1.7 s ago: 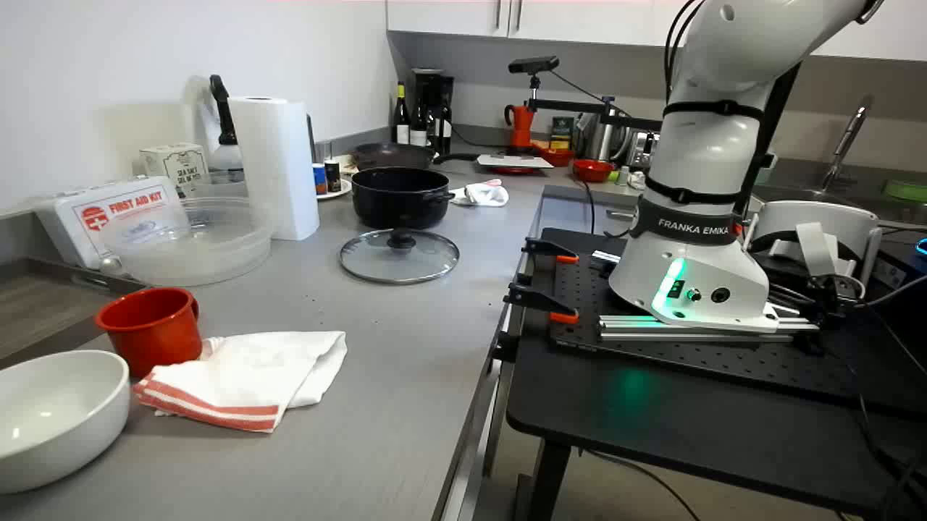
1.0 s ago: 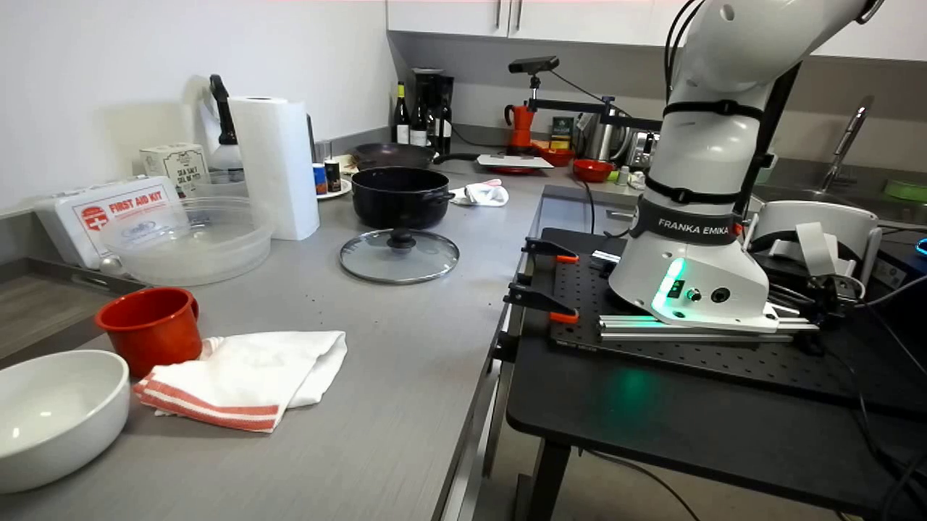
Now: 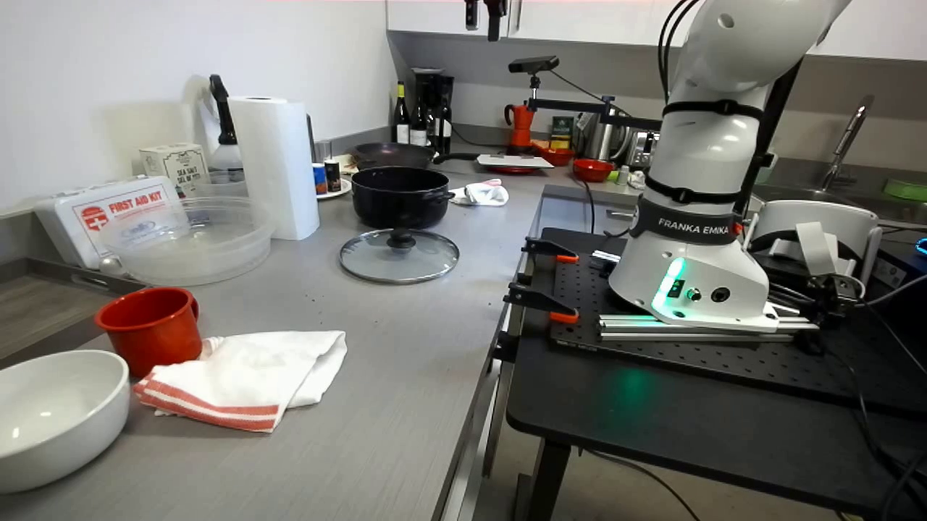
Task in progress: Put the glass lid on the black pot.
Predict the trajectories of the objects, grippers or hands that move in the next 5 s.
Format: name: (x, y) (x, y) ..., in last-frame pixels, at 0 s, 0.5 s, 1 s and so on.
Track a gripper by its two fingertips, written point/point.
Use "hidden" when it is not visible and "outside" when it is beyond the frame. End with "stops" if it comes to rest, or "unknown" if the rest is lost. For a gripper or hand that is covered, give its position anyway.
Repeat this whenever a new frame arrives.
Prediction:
gripper: (493, 41)/(473, 32) (468, 83)/(448, 82) (449, 122)/(428, 127) (436, 150)/(417, 159) (427, 176)/(410, 185) (421, 194)/(405, 204) (409, 206)/(393, 218) (403, 217)/(388, 230) (406, 227)/(394, 242) (403, 234)/(396, 244) (400, 234)/(394, 242)

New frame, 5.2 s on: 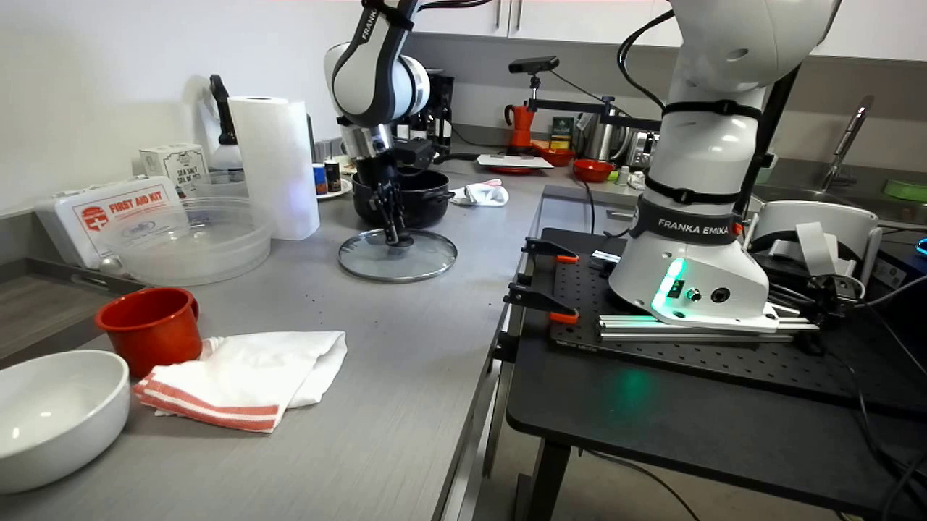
glass lid with black knob: (397, 255) (385, 263) (374, 239) (366, 212) (374, 172) (383, 135) (392, 123) (397, 123) (398, 135) (398, 148) (398, 161)
gripper: (400, 234)/(393, 242) (387, 241)/(383, 251) (377, 232)/(374, 243) (366, 189)/(361, 199) (362, 146)/(354, 155) (389, 114)/(378, 120) (403, 99)/(391, 104) (405, 104)/(393, 108) (406, 118)/(395, 122) (406, 134)/(394, 138) (405, 145)/(394, 149)

